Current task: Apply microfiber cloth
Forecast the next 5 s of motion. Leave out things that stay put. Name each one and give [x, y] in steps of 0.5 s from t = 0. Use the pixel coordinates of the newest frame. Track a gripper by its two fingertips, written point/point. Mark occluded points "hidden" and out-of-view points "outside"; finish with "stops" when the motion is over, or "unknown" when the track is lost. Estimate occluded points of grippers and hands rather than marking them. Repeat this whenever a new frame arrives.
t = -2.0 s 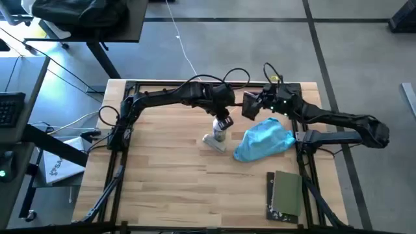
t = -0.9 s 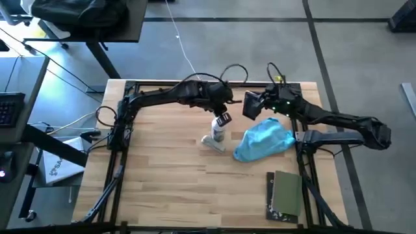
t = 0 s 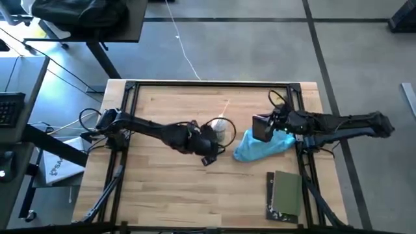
white cleaner bottle: [220, 129] [220, 129] [219, 118] [216, 101] stops
blue microfiber cloth: [263, 141] [263, 141] [263, 141] [263, 141] [263, 141] [263, 141] [263, 142] [261, 143] [249, 150] [214, 154] [235, 157]
phone with pink case: [262, 128] [261, 136] [261, 134] [260, 130] [250, 133] [258, 129] [264, 122] [265, 124] [255, 132] [249, 142] [245, 142]
left gripper: [220, 133]/[224, 146] [214, 131]/[226, 137] [212, 121]/[225, 126] [210, 108]/[224, 112] [236, 133]/[237, 138] [239, 133]/[239, 142] [246, 142]/[246, 153] [246, 152]/[246, 166] [237, 162]/[237, 165] [207, 165]/[207, 167] [234, 152]/[235, 154]
right gripper: [256, 116]/[256, 118] [255, 124]/[255, 126] [255, 122]/[255, 124] [254, 118]/[254, 121] [242, 129]/[242, 131] [251, 122]/[251, 125] [258, 116]/[257, 119] [259, 116]/[259, 119] [250, 121]/[250, 124] [246, 129]/[246, 131] [241, 131]/[241, 133]

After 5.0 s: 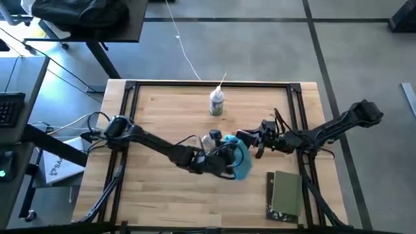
blue microfiber cloth: [237, 157] [242, 153] [241, 153] [247, 151] [247, 159] [248, 164] [242, 161] [241, 172] [245, 168] [247, 168] [246, 174]
phone with pink case: [245, 142] [248, 138] [248, 138] [247, 139] [245, 145] [244, 148] [244, 147] [243, 150] stops
left gripper: [236, 151]/[237, 153] [239, 140]/[241, 142] [240, 139]/[242, 141] [247, 141]/[249, 143] [247, 149]/[248, 151] [250, 153]/[251, 155] [244, 149]/[245, 150] [245, 161]/[246, 163] [249, 155]/[249, 157] [250, 154]/[251, 156] [249, 162]/[250, 164]

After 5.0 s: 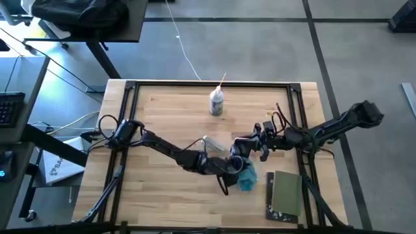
blue microfiber cloth: [246, 174] [246, 166] [239, 160] [240, 166] [240, 171] [240, 172] [240, 173] [241, 171] [245, 164] [246, 164] [248, 159]
phone with pink case: [242, 150] [243, 148] [244, 147] [245, 148] [245, 149] [245, 149] [243, 146] [244, 141] stops
left gripper: [250, 163]/[250, 165] [248, 152]/[248, 154] [240, 145]/[240, 147] [241, 154]/[242, 156] [243, 160]/[243, 162] [244, 162]/[245, 164] [244, 164]/[245, 166] [242, 161]/[243, 163] [246, 150]/[247, 152] [248, 154]/[248, 156] [249, 150]/[250, 152]
right gripper: [239, 136]/[239, 139] [239, 136]/[239, 138] [240, 134]/[240, 136] [241, 133]/[241, 136] [242, 134]/[242, 136] [241, 134]/[241, 137] [239, 131]/[239, 133] [239, 126]/[239, 129] stops

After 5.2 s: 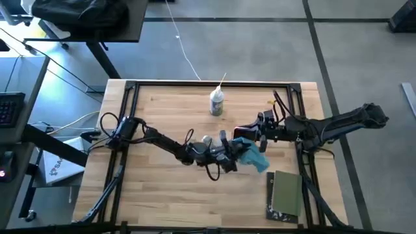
blue microfiber cloth: [250, 154] [250, 161] [248, 161] [246, 158] [241, 162] [236, 162] [237, 167] [238, 171] stops
phone with pink case: [244, 140] [243, 140] [242, 139] [243, 141] [246, 143] [250, 143] stops
left gripper: [250, 145]/[251, 147] [251, 151]/[252, 153] [247, 151]/[248, 153] [243, 147]/[244, 149] [235, 155]/[236, 157] [228, 154]/[229, 156] [230, 151]/[231, 156] [233, 149]/[234, 155] [235, 146]/[237, 155] [236, 143]/[239, 154] [231, 141]/[234, 148]
right gripper: [239, 126]/[239, 129] [239, 127]/[239, 130] [239, 126]/[239, 128] [239, 127]/[239, 130] [243, 128]/[243, 131] [248, 128]/[248, 132] [248, 128]/[248, 131] [248, 127]/[248, 130] [248, 128]/[248, 131] [248, 128]/[248, 131] [248, 132]/[248, 135]

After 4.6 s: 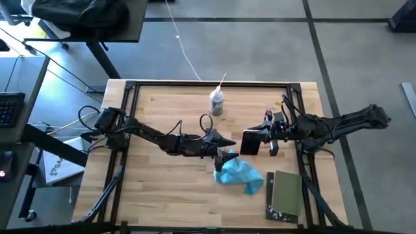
phone with pink case: [251, 142] [252, 146] [250, 144] [242, 141] [230, 144] [225, 146] [224, 145] [225, 144] [226, 139] [228, 134] [225, 139]
left gripper: [237, 143]/[239, 154] [230, 140]/[233, 146] [231, 135]/[229, 140] [232, 131]/[229, 137] [232, 130]/[228, 137] [232, 132]/[229, 137] [232, 135]/[230, 137] [232, 135]/[230, 136] [232, 129]/[230, 130] [232, 123]/[231, 125] [228, 127]/[227, 129]
right gripper: [248, 128]/[248, 131] [248, 133]/[248, 136] [243, 142]/[243, 145] [233, 148]/[233, 151] [221, 157]/[222, 159] [216, 161]/[217, 163] [214, 160]/[216, 162] [214, 158]/[217, 162] [223, 155]/[223, 161] [236, 155]/[235, 165] [242, 161]/[242, 173]

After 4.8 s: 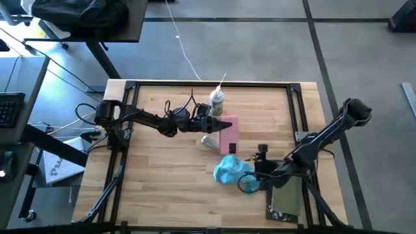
blue microfiber cloth: [237, 172] [231, 170] [226, 169] [216, 164] [208, 160] [209, 162] [207, 157] [210, 158] [213, 160] [214, 162] [217, 160]
phone with pink case: [229, 135] [219, 144] [209, 152] [208, 150] [210, 146] [211, 147] [211, 143] [212, 146] [213, 149] [214, 141] [214, 145]
left gripper: [233, 124]/[231, 125] [221, 132]/[220, 134] [210, 141]/[210, 143] [210, 140]/[209, 142] [212, 138]/[211, 140] [213, 139]/[212, 141] [213, 136]/[212, 138] [214, 139]/[213, 141] [214, 142]/[213, 144] [215, 134]/[214, 137] [215, 138]/[214, 140]
right gripper: [244, 161]/[244, 174] [239, 162]/[238, 171] [233, 164]/[232, 168] [222, 162]/[222, 165] [214, 160]/[214, 163] [215, 162]/[215, 164] [212, 154]/[212, 157] [214, 153]/[214, 156] [216, 152]/[216, 155] [219, 158]/[219, 161] [224, 155]/[224, 158]

